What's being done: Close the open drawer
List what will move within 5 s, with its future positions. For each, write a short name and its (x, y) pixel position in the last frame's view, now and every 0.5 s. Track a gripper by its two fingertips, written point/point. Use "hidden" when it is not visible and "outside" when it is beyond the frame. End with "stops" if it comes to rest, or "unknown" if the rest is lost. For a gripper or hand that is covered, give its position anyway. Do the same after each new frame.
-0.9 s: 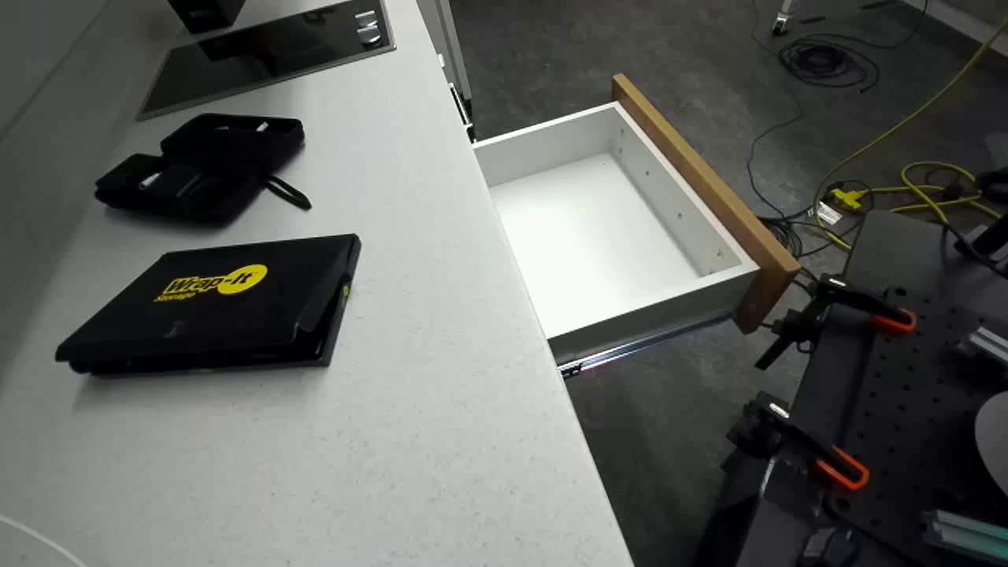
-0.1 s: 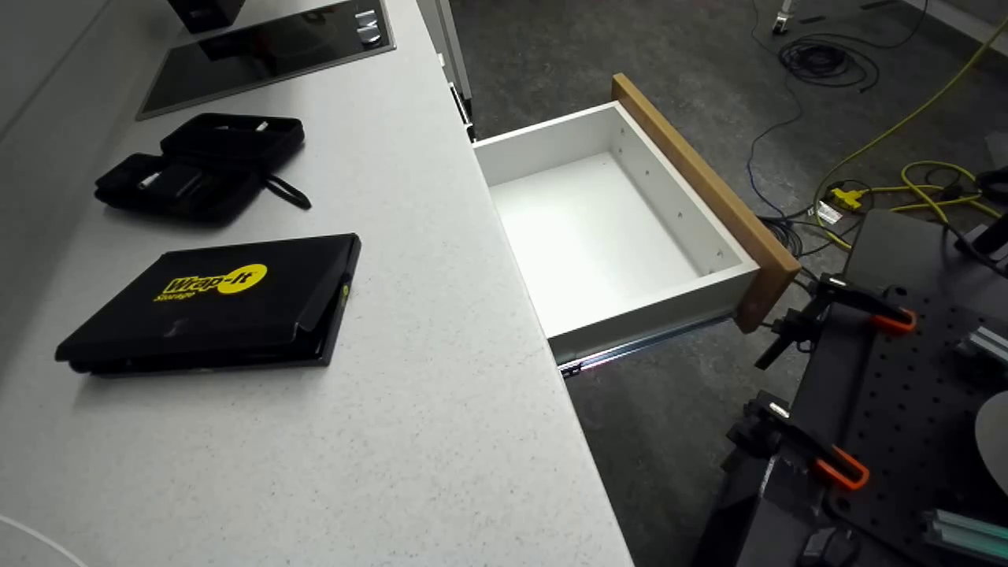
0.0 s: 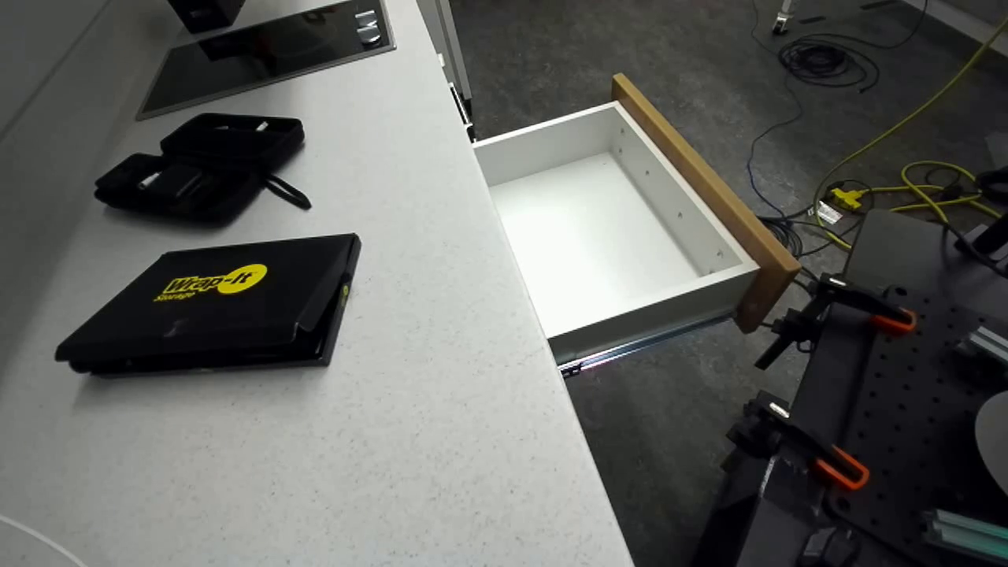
white drawer with wooden front: (616, 227) (616, 227) (616, 227) (616, 227) (616, 227) (616, 227) (596, 232) (544, 244) (486, 258) (471, 261) (447, 267)
black two-finger gripper: outside (747, 43)/(799, 13) (742, 41)/(793, 11) (724, 81)/(776, 51) (704, 114)/(755, 87) (681, 142)/(731, 120) (649, 162)/(696, 141) (613, 176)/(659, 155) (575, 199)/(617, 177) (565, 205)/(606, 183) (544, 225)/(585, 203)

